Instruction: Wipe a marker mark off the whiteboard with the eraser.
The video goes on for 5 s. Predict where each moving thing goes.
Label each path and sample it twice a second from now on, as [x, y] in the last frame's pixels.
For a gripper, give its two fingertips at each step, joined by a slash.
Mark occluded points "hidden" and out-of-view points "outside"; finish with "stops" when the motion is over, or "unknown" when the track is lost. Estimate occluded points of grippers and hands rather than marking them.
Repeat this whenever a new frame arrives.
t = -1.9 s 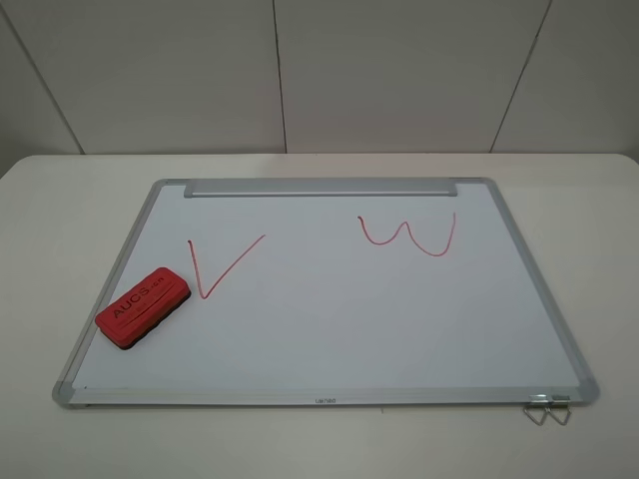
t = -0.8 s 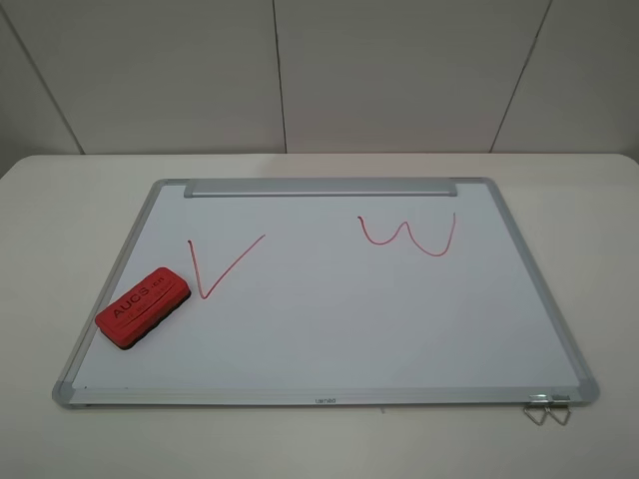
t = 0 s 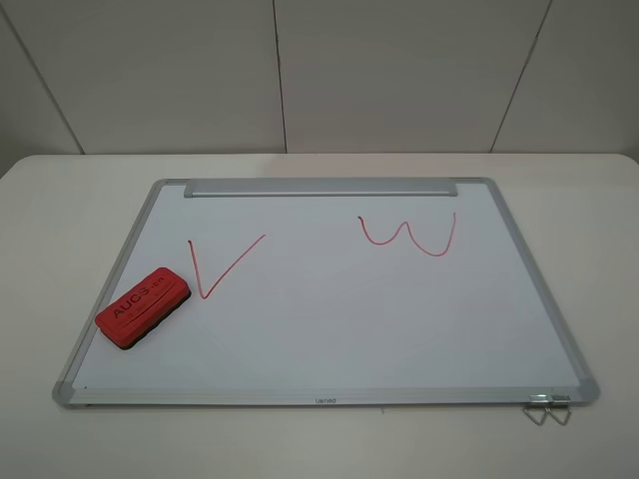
red whiteboard eraser: [143, 307] [143, 307] [143, 307] [143, 307] [143, 307] [143, 307] [143, 307] [144, 306] [155, 251] [166, 241] [178, 235]
black robot gripper: outside [22, 297]/[58, 327] [70, 306]/[107, 337] [106, 290]/[142, 319] [117, 294]/[154, 323] [124, 296]/[161, 325] [128, 297]/[157, 320] [130, 296]/[158, 318] [139, 240]/[172, 253] [149, 234]/[184, 243] [160, 233]/[195, 239]

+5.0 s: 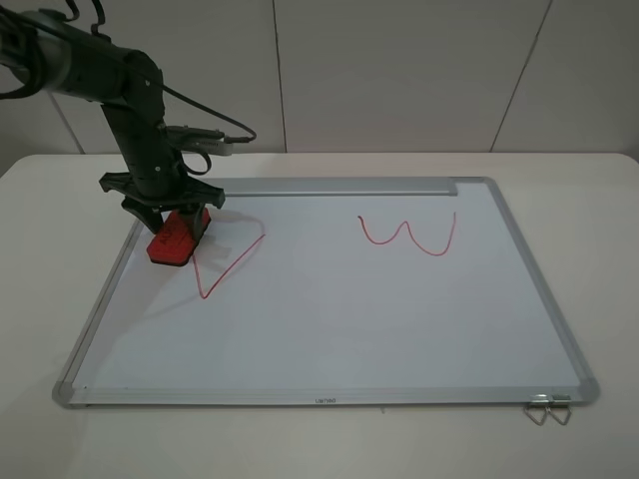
red whiteboard eraser: [179, 235] [195, 235] [278, 249] [262, 253] [198, 264] [167, 280] [217, 295] [242, 307] [167, 307] [134, 311] [132, 315]
black robot gripper: [161, 233]/[196, 238] [176, 232]/[212, 238] [261, 241]/[295, 254] [244, 245]/[279, 258] [179, 259]/[218, 268] [147, 277]/[188, 286] [196, 290]/[237, 304] [220, 301]/[262, 317] [144, 304]/[192, 313] [110, 309]/[160, 315] [106, 315]/[159, 322]

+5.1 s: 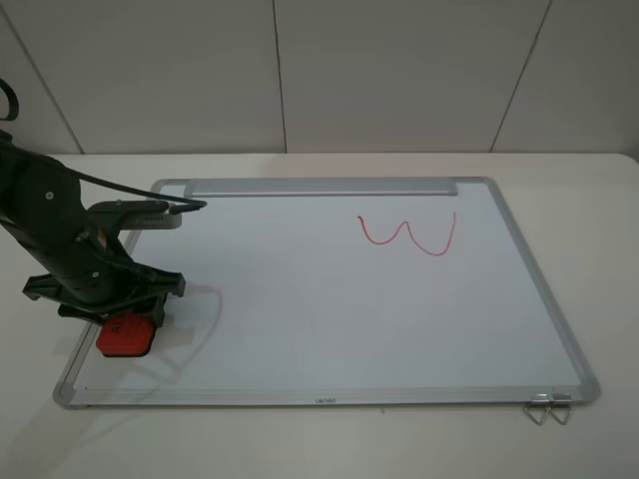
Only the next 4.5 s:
black robot gripper: [105, 316]/[159, 323] [100, 296]/[160, 301] [66, 236]/[116, 242] outside outside outside outside outside outside outside

